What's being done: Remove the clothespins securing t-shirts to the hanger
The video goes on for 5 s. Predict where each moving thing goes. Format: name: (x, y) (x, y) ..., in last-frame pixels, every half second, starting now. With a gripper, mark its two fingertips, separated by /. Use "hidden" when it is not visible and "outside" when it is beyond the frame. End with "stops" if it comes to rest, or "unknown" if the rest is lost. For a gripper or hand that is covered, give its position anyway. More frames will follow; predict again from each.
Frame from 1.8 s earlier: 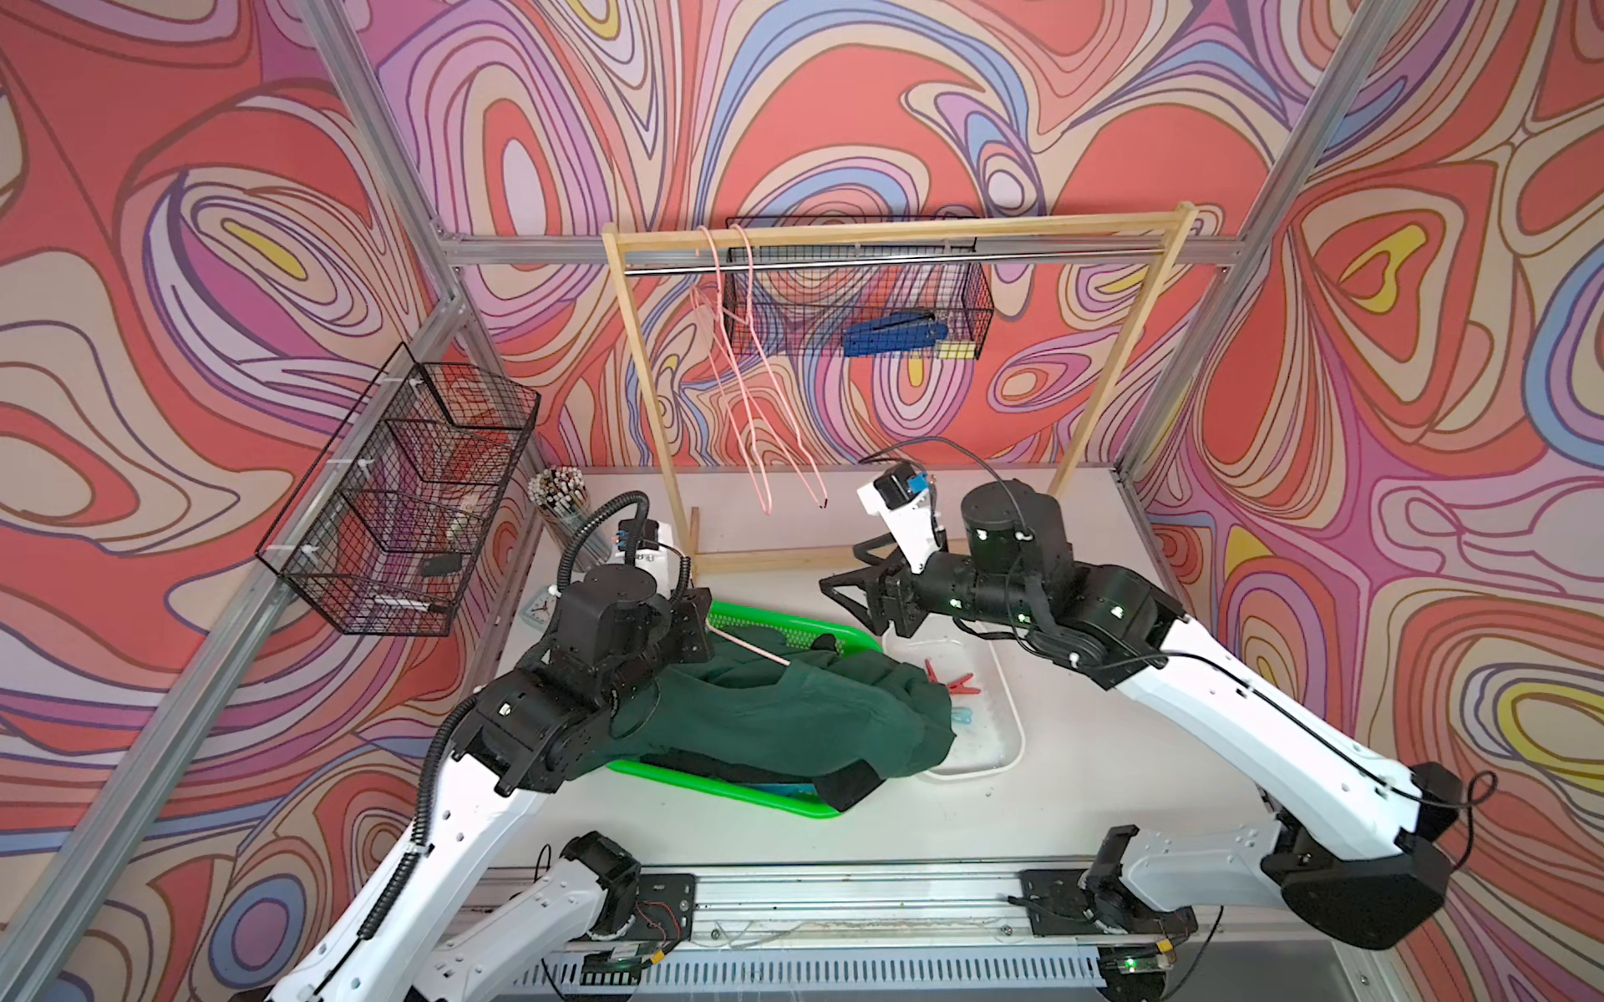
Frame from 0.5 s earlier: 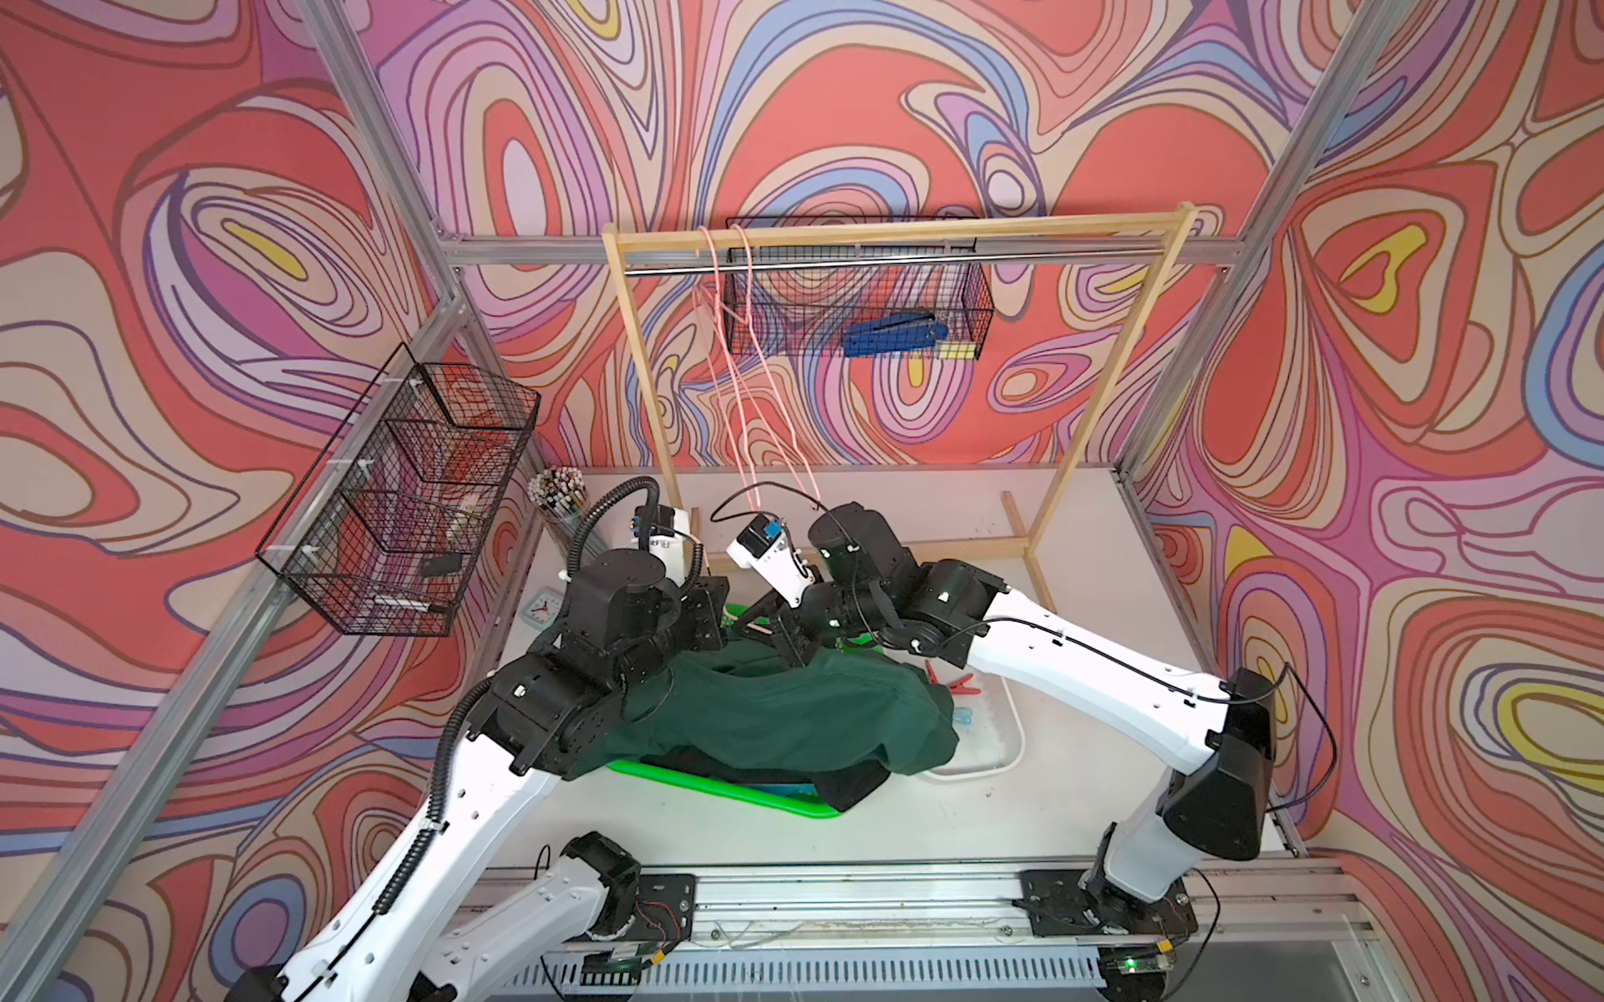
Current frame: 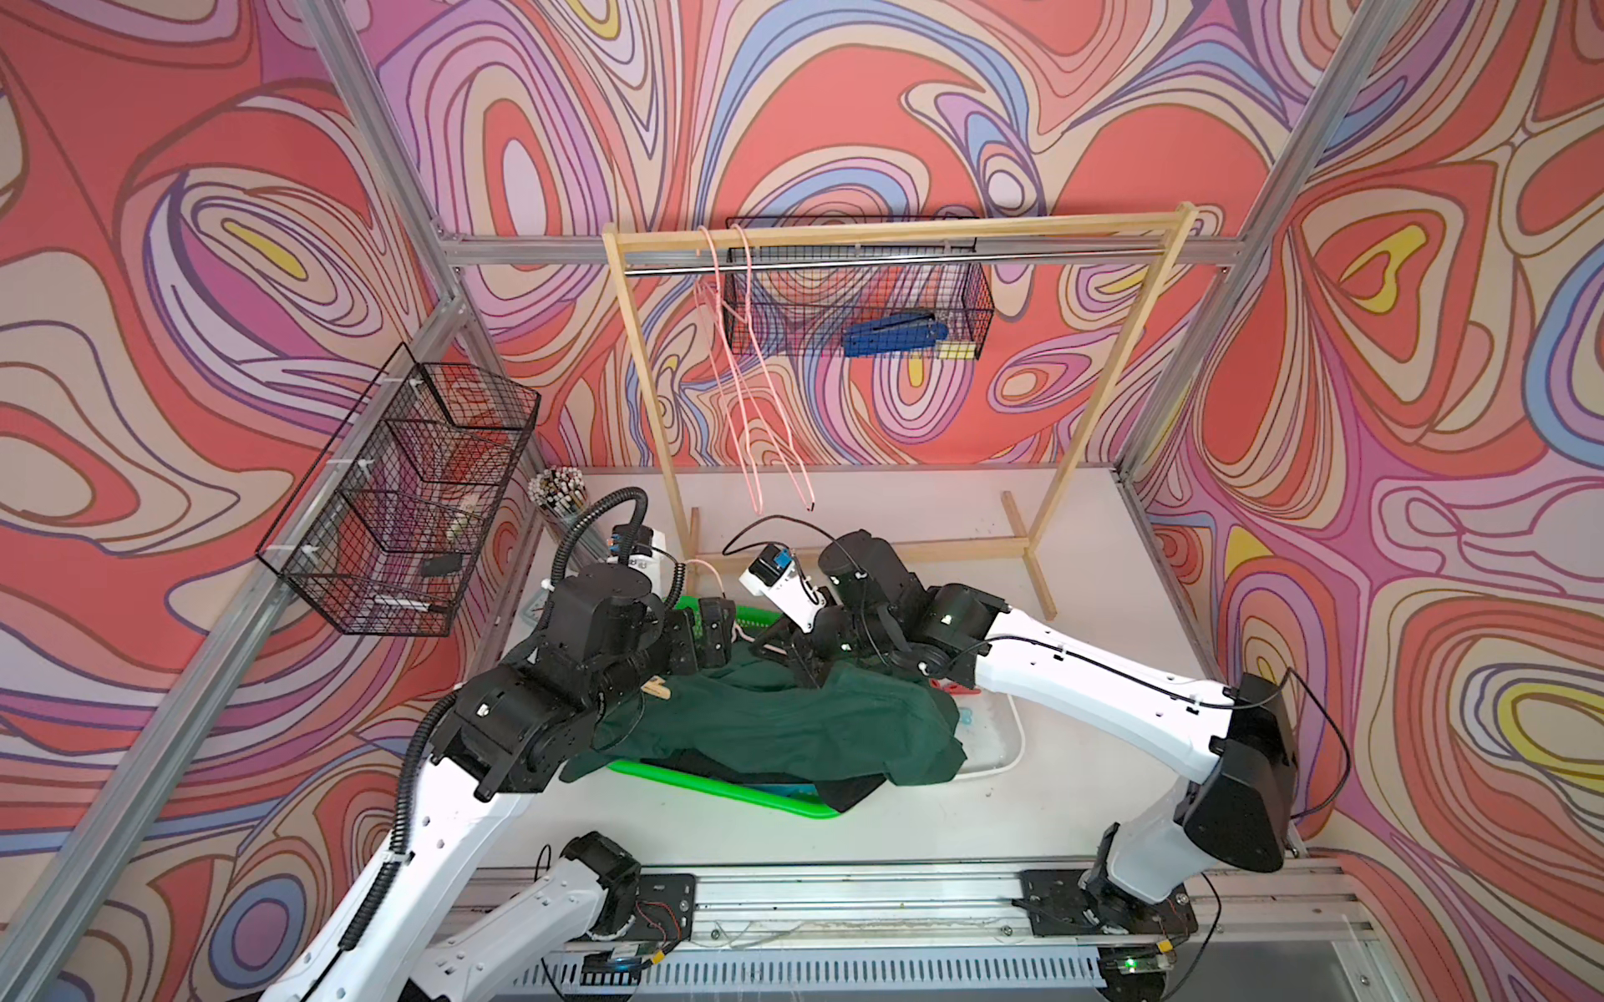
beige clothespin: (654, 686) hidden hidden (667, 649) (664, 668) (660, 679) stops
pink hanger: (737, 641) (774, 616) (777, 620) (774, 630) (765, 662) (758, 692) (748, 713) stops
robot's left gripper: (660, 610)/(733, 607) (634, 634)/(704, 621) (635, 625)/(686, 591) (626, 650)/(680, 608) (609, 668)/(671, 621) (613, 693)/(674, 642) (625, 708)/(674, 661) (632, 717)/(674, 673) (639, 696)/(671, 658) (637, 689)/(661, 659) (639, 683)/(654, 664)
robot's right gripper: (752, 649)/(753, 647) (791, 613)/(792, 611) (793, 620)/(794, 618) (790, 629)/(792, 627) (784, 664)/(785, 661) (774, 697)/(775, 693) (754, 723)/(755, 719) stops

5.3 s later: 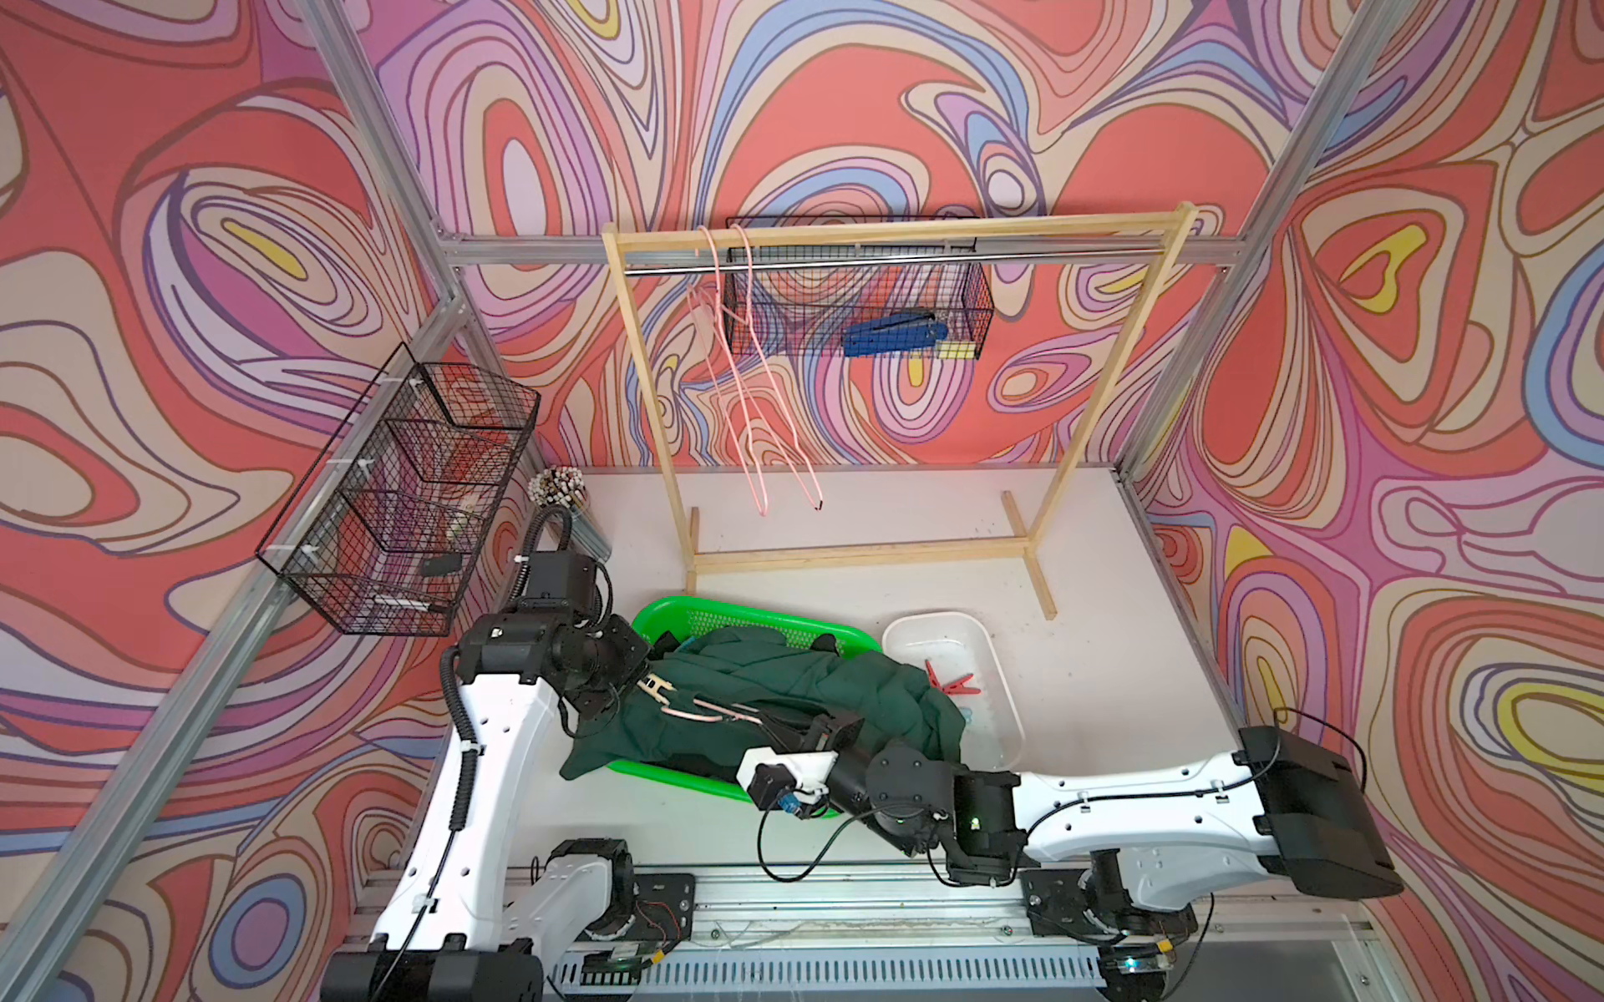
beige clothespin: (652, 686) (647, 679) (644, 674) (642, 669) (657, 671) (685, 669) (737, 665) (815, 657) (880, 639) hidden hidden
pink hanger: (747, 714) (742, 711) (729, 679) (716, 646) (736, 654) stops
robot's left gripper: (639, 680)/(650, 667) (629, 666)/(638, 657) (622, 652)/(632, 644) (621, 648)/(632, 640) (640, 650)/(649, 644) (667, 648)/(674, 642) (721, 647)/(729, 642) (801, 639)/(810, 635) (889, 612)/(899, 609) (934, 615)/(951, 611) (931, 620)/(968, 612)
robot's right gripper: (758, 718)/(760, 715) (761, 717)/(762, 714) (727, 640)/(729, 638) (699, 633)/(701, 630) (716, 640)/(744, 617) (751, 627)/(802, 590) (800, 621)/(861, 583) (865, 616)/(933, 585) (914, 610)/(987, 584) (937, 609)/(1012, 586) (936, 610)/(1011, 586)

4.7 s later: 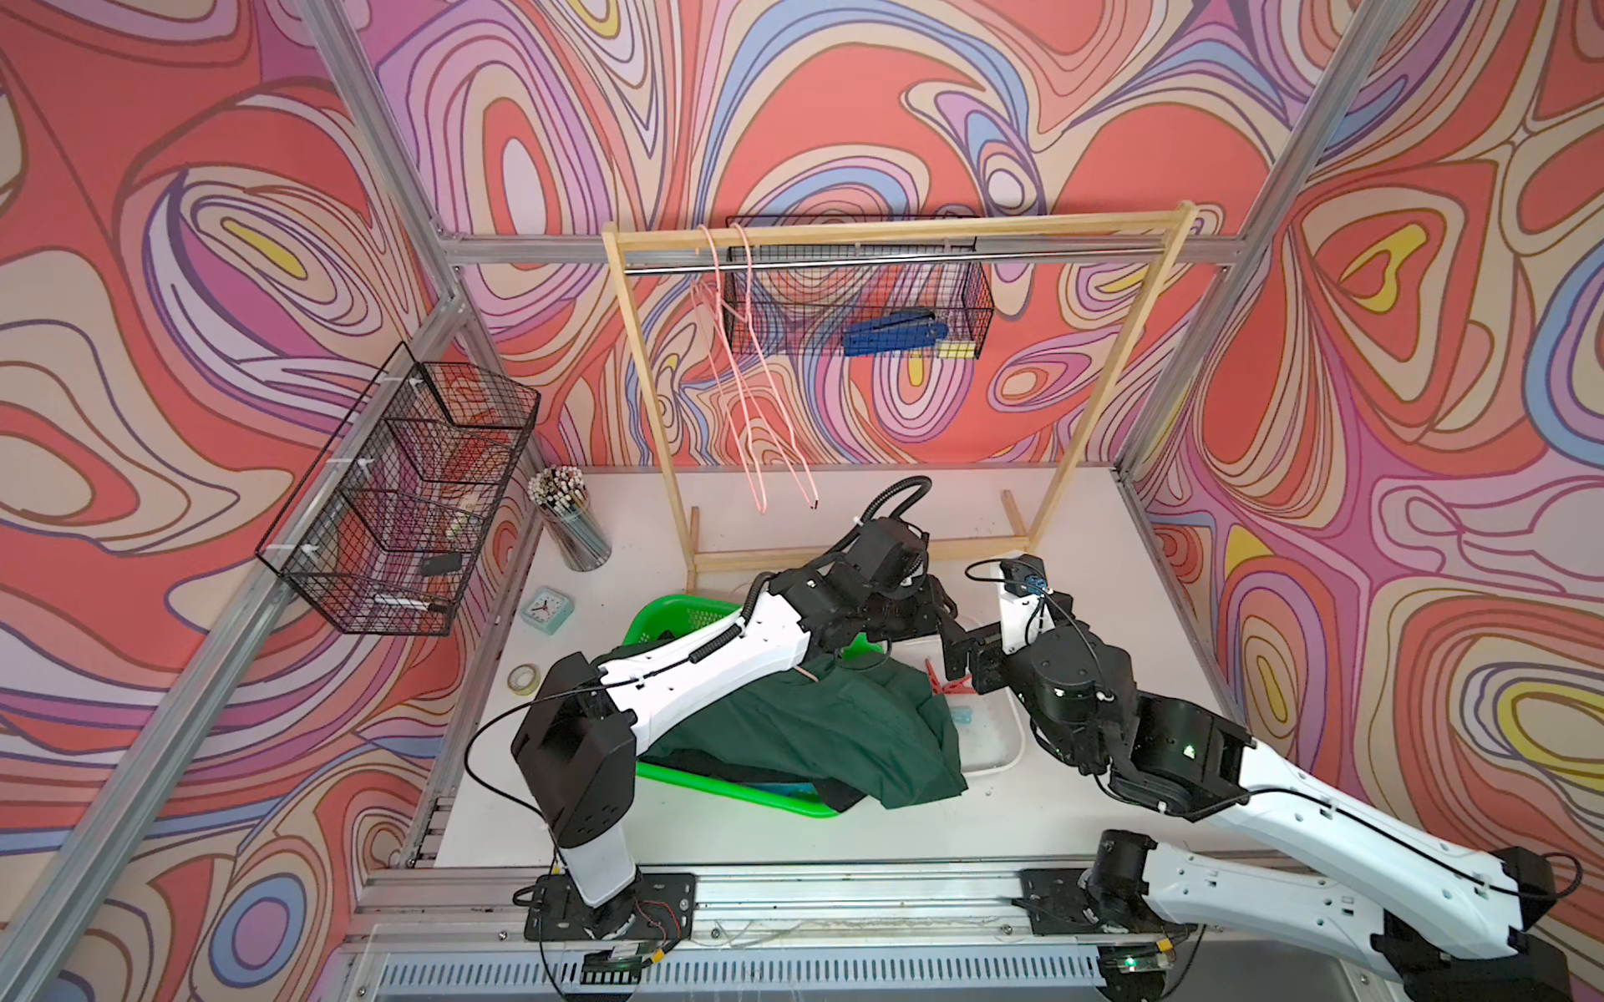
robot's left gripper: (934, 618)/(959, 613) (922, 628)/(967, 620) (882, 656)/(947, 662) (802, 653)/(871, 661) (718, 652)/(785, 642) (727, 622)/(787, 612) (739, 629)/(786, 627) (752, 627)/(774, 626) (759, 621)/(761, 621) (747, 598)/(750, 598) (713, 591)/(716, 591)
robot's right gripper: (937, 610)/(1013, 586) (933, 611)/(1008, 587) (925, 611)/(1000, 586) (906, 615)/(978, 587) (897, 614)/(968, 585) (893, 617)/(964, 587) (892, 619)/(962, 588) (890, 620)/(960, 589) (886, 625)/(953, 591) (870, 651)/(930, 607) (866, 670)/(921, 620)

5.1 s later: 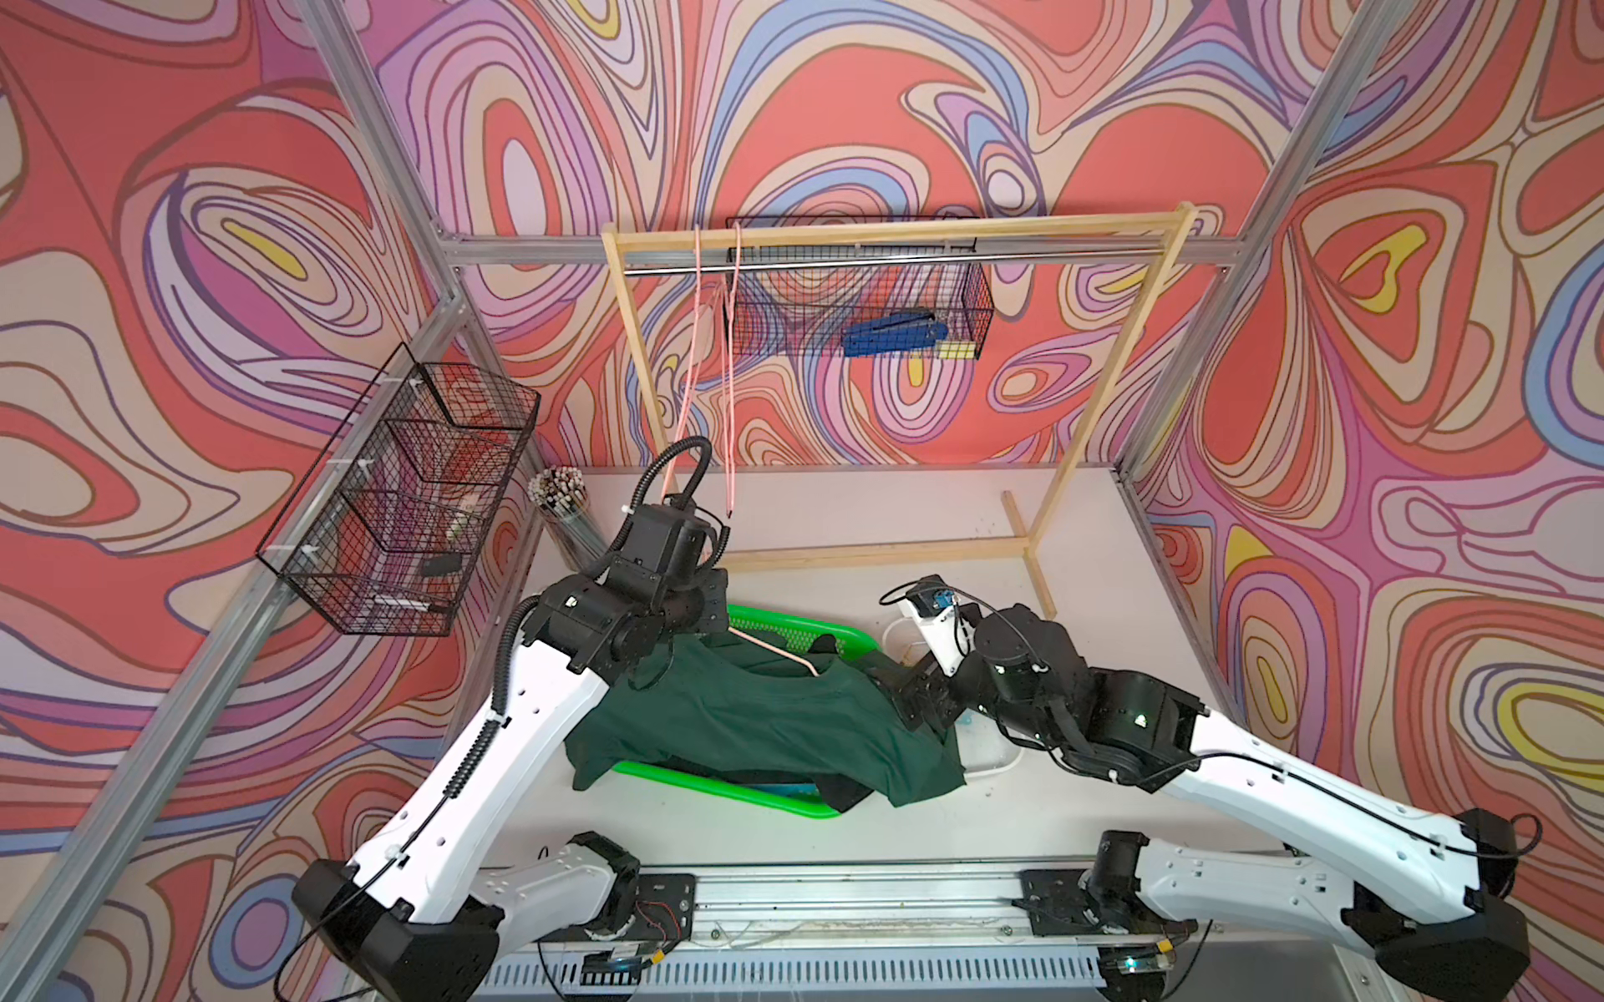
robot's left gripper: (708, 592)/(711, 592) (699, 590)/(701, 590) (691, 587)/(693, 587) (676, 585)/(679, 585) (660, 584)/(662, 584) (647, 582)/(650, 581) (650, 575)/(653, 574) (648, 571)/(651, 570) (651, 570)/(654, 569) (673, 573)/(675, 573) (689, 577)/(691, 576)
robot's right gripper: (869, 673)/(923, 621) (868, 701)/(907, 654) (876, 696)/(880, 692) (895, 681)/(897, 680) (909, 680)/(911, 678) (899, 684)/(901, 683) (837, 669)/(839, 667) (783, 673)/(805, 635) (834, 675)/(862, 629) (847, 678)/(863, 647) (840, 668)/(851, 647)

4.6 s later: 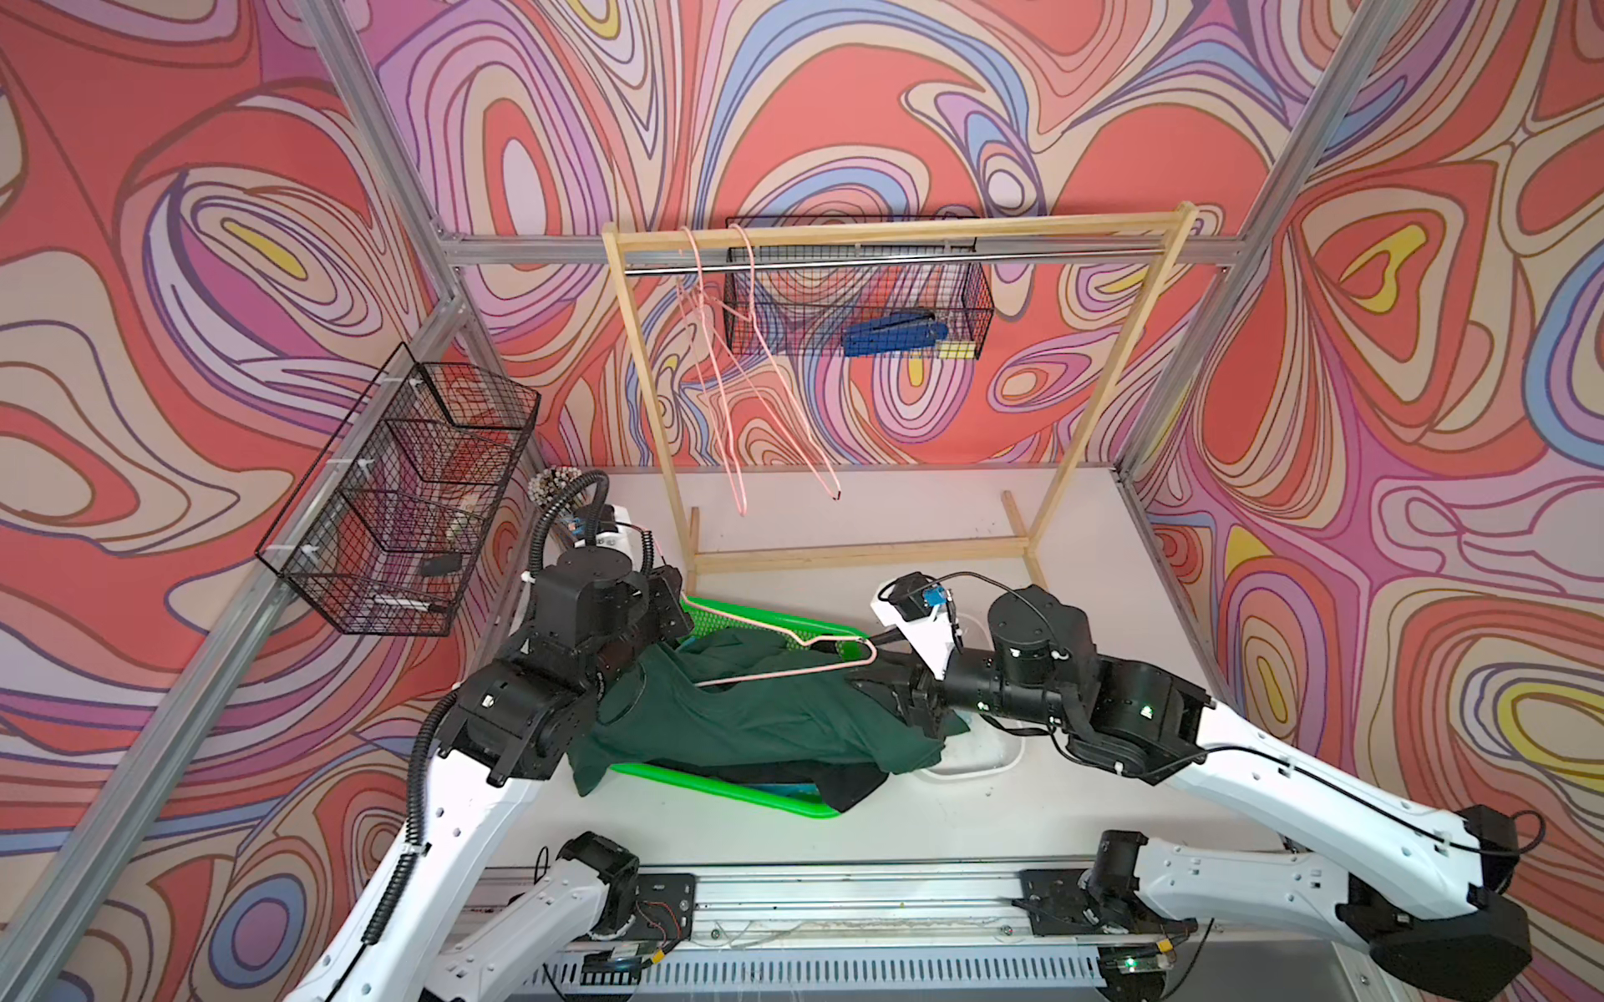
pink hanger: (722, 636) (729, 633) (736, 629) (769, 591) (797, 576) (865, 551) (916, 531) (960, 511) (964, 497) (940, 485) (930, 477)
dark green t-shirt: (752, 706) (754, 706) (757, 706) (762, 704) (764, 701) (767, 701) (773, 701) (779, 701) (797, 704) (821, 708) (819, 707)
robot's left gripper: (676, 575)/(678, 574) (689, 576)/(692, 575) (694, 574)/(697, 573) (661, 590)/(725, 573) (646, 609)/(715, 590) (654, 638)/(722, 620) (692, 671)/(744, 656) (736, 660)/(739, 659) (786, 645)/(788, 644) (884, 682)/(886, 682) (866, 683)/(869, 683)
robot's right gripper: (844, 678)/(859, 648) (840, 667)/(852, 645) (850, 650)/(851, 647) (893, 633)/(895, 631) (924, 629)/(926, 627) (987, 625)/(990, 622) (1036, 609)/(1039, 607) (1073, 595)/(1077, 594) (1031, 584)/(1034, 584) (997, 575)/(1001, 574) (986, 559)/(990, 558)

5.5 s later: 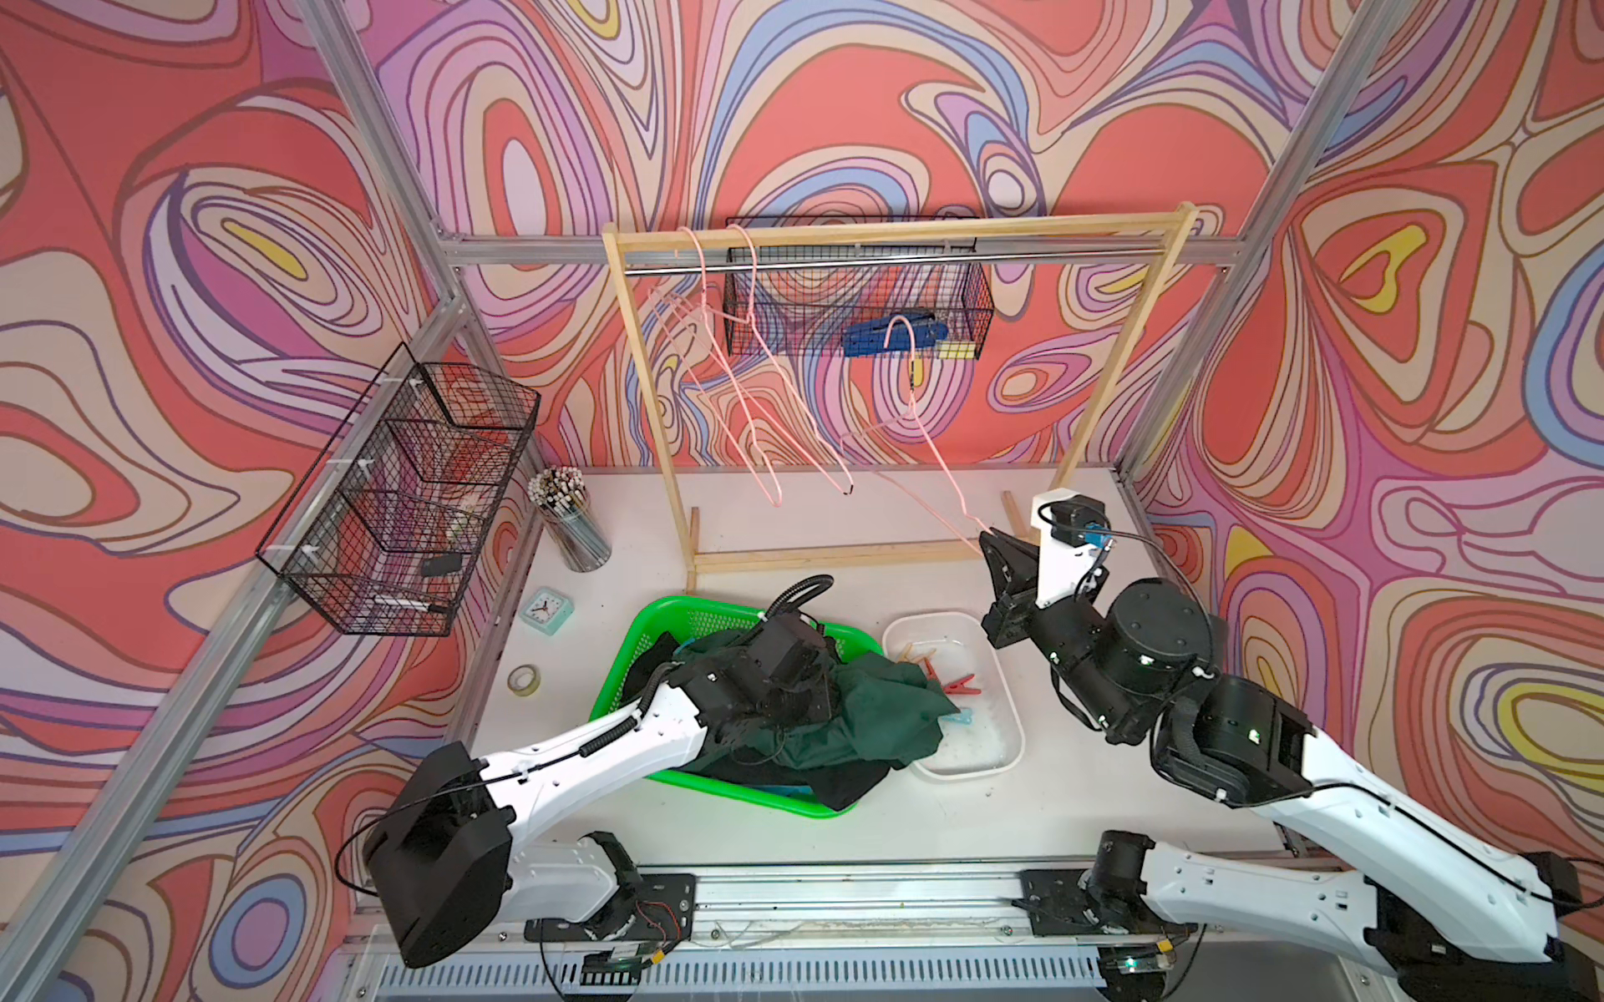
pink hanger: (920, 453) (937, 421) (932, 406) (915, 373) (897, 348) (881, 351) (873, 375) stops
dark green t-shirt: (810, 704) (794, 699) (785, 699) (786, 699) (786, 699) (784, 699) stops
robot's left gripper: (818, 697)/(839, 694) (806, 704)/(829, 701) (808, 701)/(830, 698) (794, 693)/(833, 689) (777, 686)/(829, 682) (765, 669)/(823, 666) (743, 657)/(808, 657) (691, 647)/(760, 640) (640, 660)/(708, 642) (609, 658)/(674, 631) (579, 642)/(643, 616)
robot's right gripper: (984, 535)/(987, 534) (1003, 507)/(1006, 505) (1004, 493)/(1007, 491) (994, 465)/(998, 463) (961, 438)/(965, 437) (942, 449)/(946, 448) (931, 467)/(944, 463) (917, 507)/(988, 483) (926, 538)/(1011, 509) (936, 562)/(1018, 535) (919, 577)/(997, 548)

